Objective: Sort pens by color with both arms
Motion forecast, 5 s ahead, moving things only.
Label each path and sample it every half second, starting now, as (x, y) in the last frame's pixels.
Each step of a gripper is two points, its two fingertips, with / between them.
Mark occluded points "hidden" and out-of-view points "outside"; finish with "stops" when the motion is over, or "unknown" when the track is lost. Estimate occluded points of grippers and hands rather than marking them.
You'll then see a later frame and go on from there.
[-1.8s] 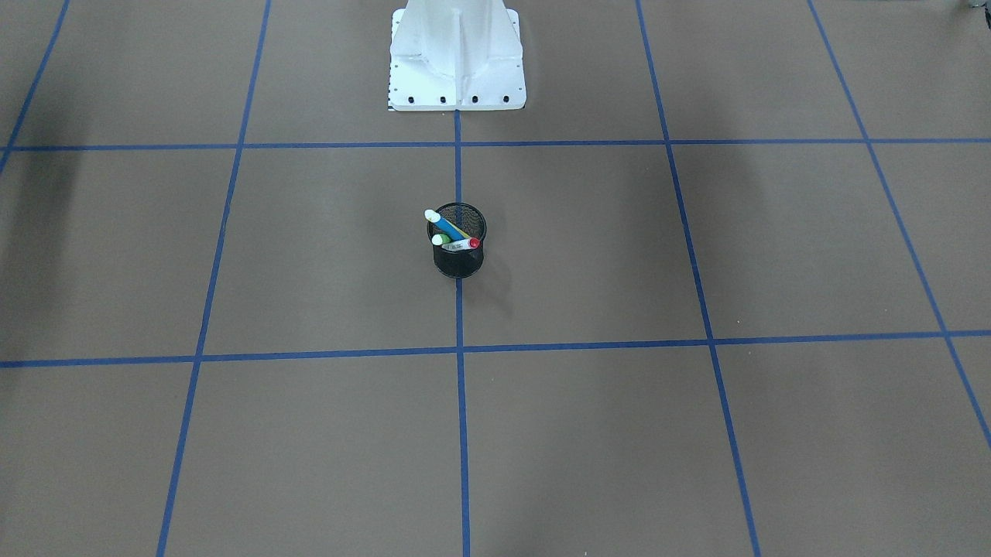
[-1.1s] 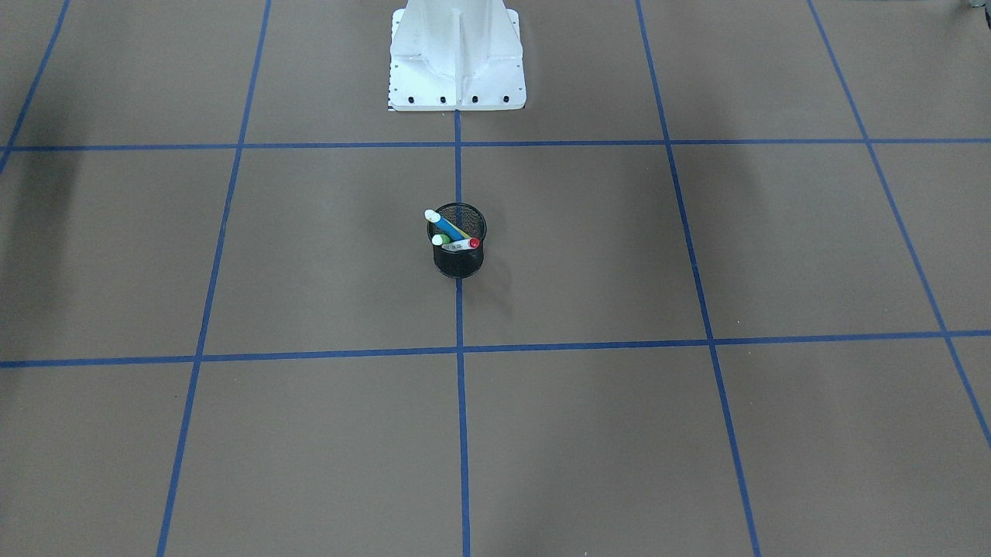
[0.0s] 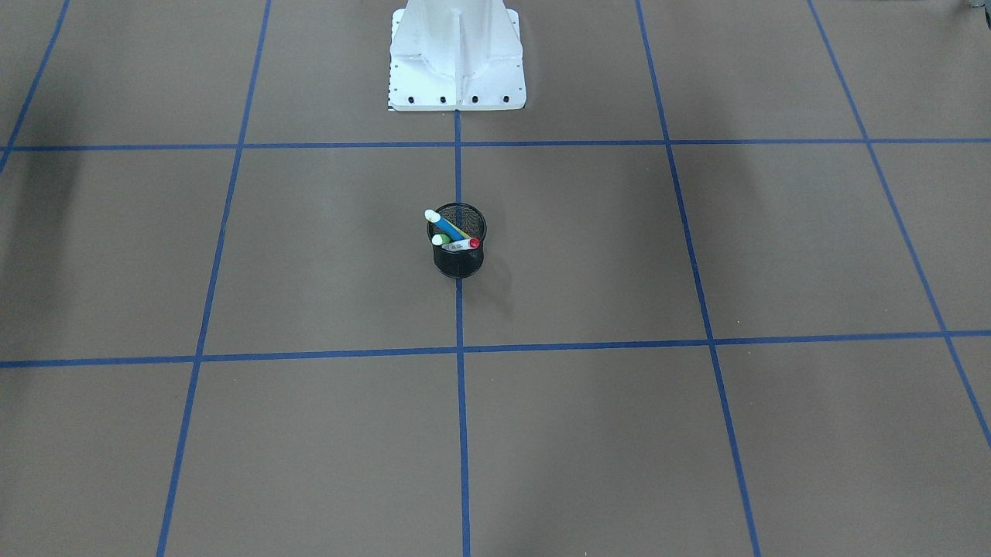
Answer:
robot's right gripper: outside outside outside outside (83, 250)/(28, 267) (297, 219)/(244, 248) (421, 193)/(373, 223) (444, 198)/(420, 218) (450, 206)/(428, 225) (452, 211)/(431, 229) (453, 214)/(433, 232)

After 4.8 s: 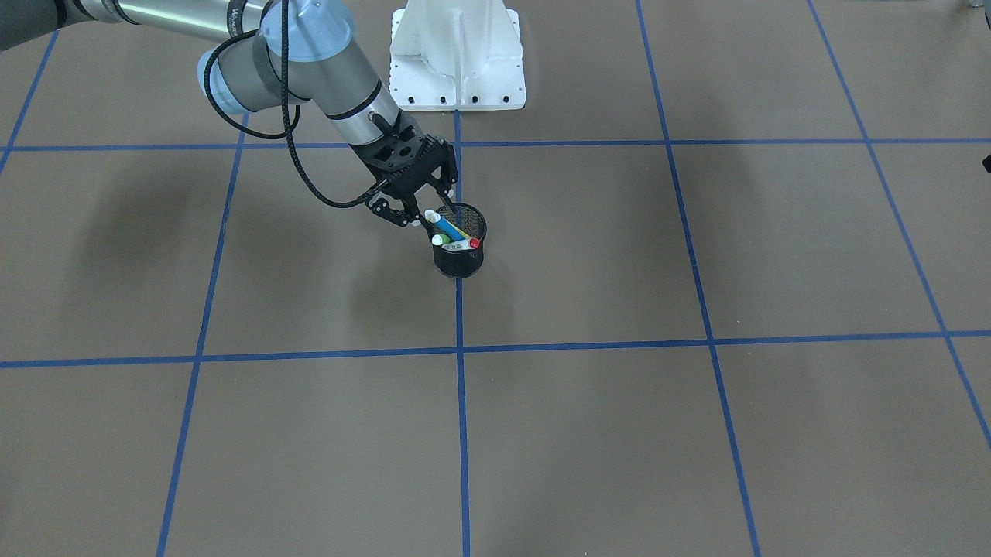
blue highlighter pen: (451, 231) (452, 231) (453, 231) (456, 229) (462, 223) (452, 219) (413, 316) (374, 414) (349, 473) (349, 463) (350, 454)
robot's right gripper: (453, 213)/(432, 231) (453, 214)/(434, 230) (449, 217)/(438, 227) (448, 218)/(440, 225) (457, 208)/(448, 215) (440, 189)/(430, 197) (387, 228)/(375, 236) (336, 366)/(321, 369) (342, 444)/(328, 444) (345, 425)/(332, 425) (346, 422)/(332, 422)

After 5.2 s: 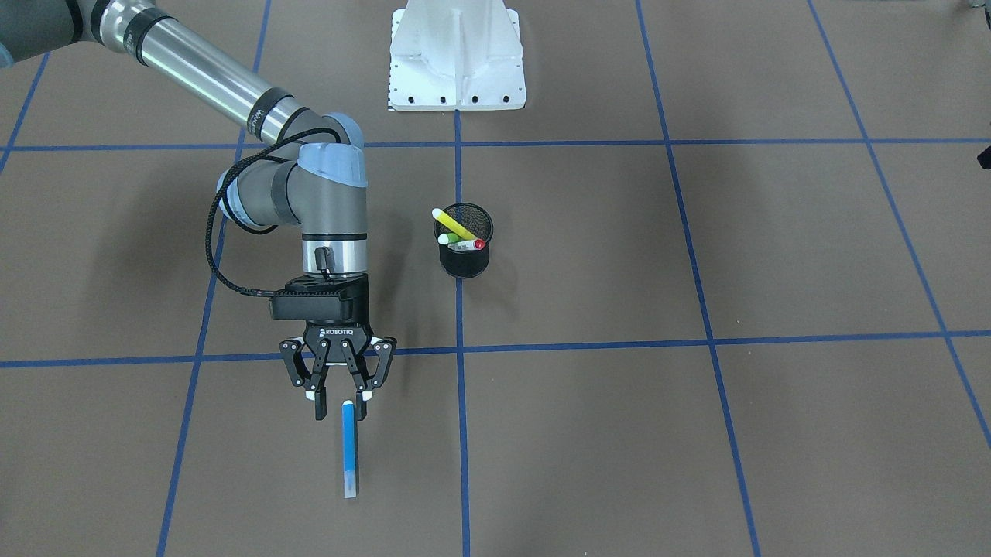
blue highlighter pen: (350, 450) (334, 451) stops
red and white marker: (463, 246) (463, 246) (463, 246) (463, 246) (463, 246) (463, 246) (463, 246) (461, 247) (458, 260) (456, 294) (454, 329)
robot's left gripper: outside/(984, 165) outside/(942, 179) (808, 180)/(759, 186) (611, 191)/(560, 204) (539, 205)/(488, 223) (513, 234)/(463, 257) (495, 245)/(459, 261) (485, 244)/(459, 255) (480, 244)/(471, 248) (522, 245)/(511, 248) (485, 307)/(473, 308)
robot's right gripper: (357, 421)/(325, 421) (344, 398)/(275, 405) (229, 364)/(166, 375) (167, 339)/(110, 350) (167, 336)/(111, 346) (164, 348)/(107, 357) stops

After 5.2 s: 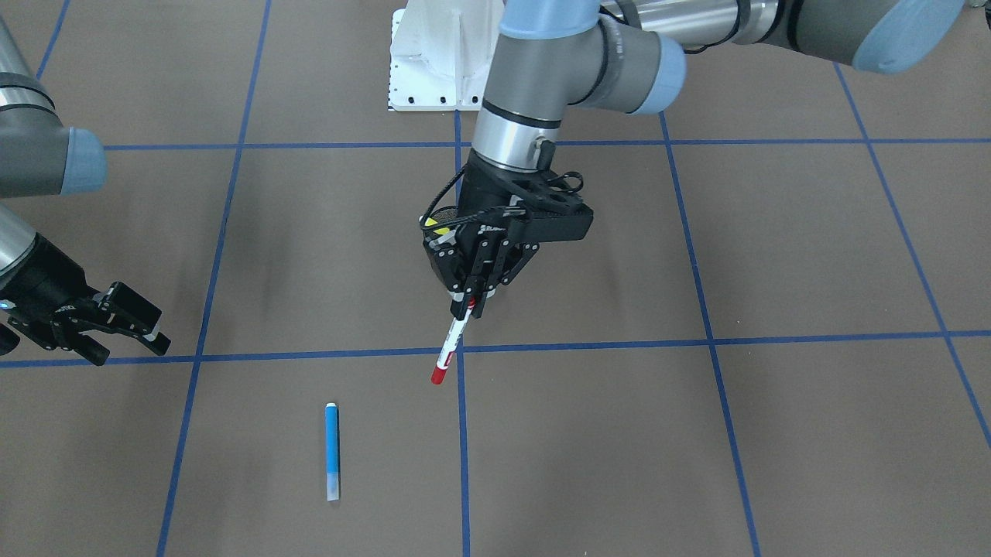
red and white marker: (454, 342) (408, 411) (407, 435) (400, 438) (388, 430) stops
robot's left gripper: (457, 332)/(445, 334) (415, 388)/(403, 391) (417, 413)/(406, 415) (418, 415)/(403, 418) (412, 395)/(345, 402) (458, 386)/(380, 394) (669, 349)/(600, 350) (799, 316)/(741, 315) (811, 312)/(756, 312) stops
robot's right gripper: (165, 351)/(108, 361) (163, 351)/(105, 361) (160, 353)/(102, 363) (160, 353)/(101, 362) (162, 353)/(104, 363) (209, 350)/(154, 357) (326, 284)/(276, 295) (419, 218)/(370, 236) (459, 190)/(412, 211) (450, 208)/(404, 228) (456, 229)/(412, 249)

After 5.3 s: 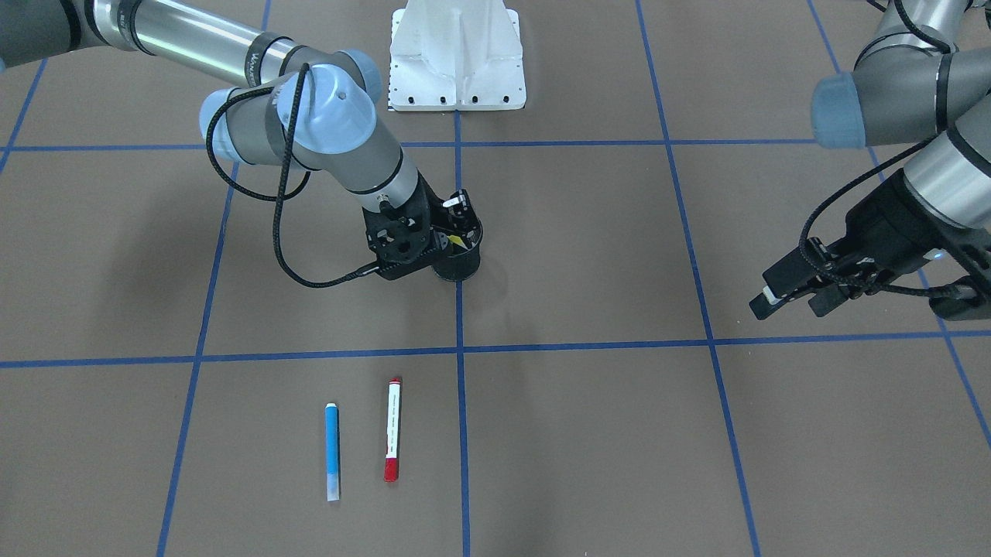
green highlighter pen: hidden hidden hidden hidden hidden hidden hidden hidden (411, 413) (423, 427) (434, 441)
robot's left gripper: (812, 311)/(757, 313) (811, 304)/(757, 305) (811, 302)/(757, 303) (810, 301)/(756, 302) (809, 301)/(755, 302) (808, 301)/(755, 302) (807, 301)/(754, 302) (806, 302)/(753, 305) (804, 296)/(751, 297) (804, 290)/(750, 289) (807, 289)/(755, 289)
robot's right gripper: (468, 244)/(424, 263) (470, 247)/(428, 262) (475, 253)/(437, 265) (466, 254)/(431, 264) (457, 255)/(439, 260) (455, 254)/(445, 257) (460, 254)/(448, 258) (443, 321)/(430, 326) (410, 408)/(395, 411) (446, 425)/(431, 426) (444, 415)/(432, 415)

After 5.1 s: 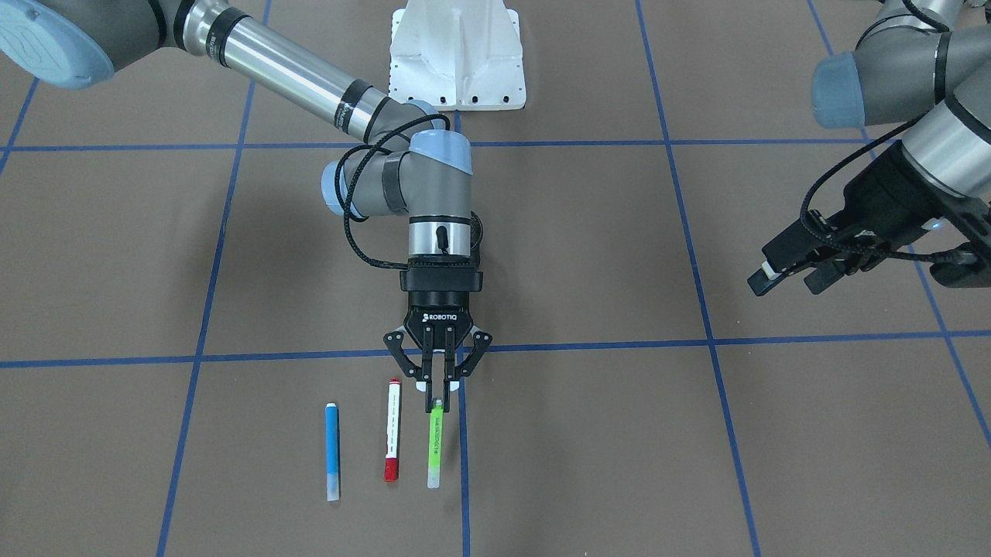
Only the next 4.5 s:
green highlighter pen: (435, 442) (433, 442) (433, 442) (441, 431) (448, 422) stops
robot's left gripper: (808, 289)/(755, 290) (809, 289)/(757, 290) (808, 288)/(756, 289) (804, 283)/(753, 286) (753, 274)/(702, 280) (618, 257)/(562, 269) (481, 255)/(421, 278) (461, 247)/(405, 273) (456, 232)/(408, 254) (446, 239)/(422, 250)
robot's right gripper: (443, 414)/(431, 414) (438, 415)/(426, 416) (447, 414)/(434, 415) (475, 388)/(420, 396) (455, 377)/(386, 392) (324, 390)/(258, 405) (179, 396)/(116, 408) (85, 388)/(22, 398) (72, 389)/(13, 394) (71, 390)/(12, 394)

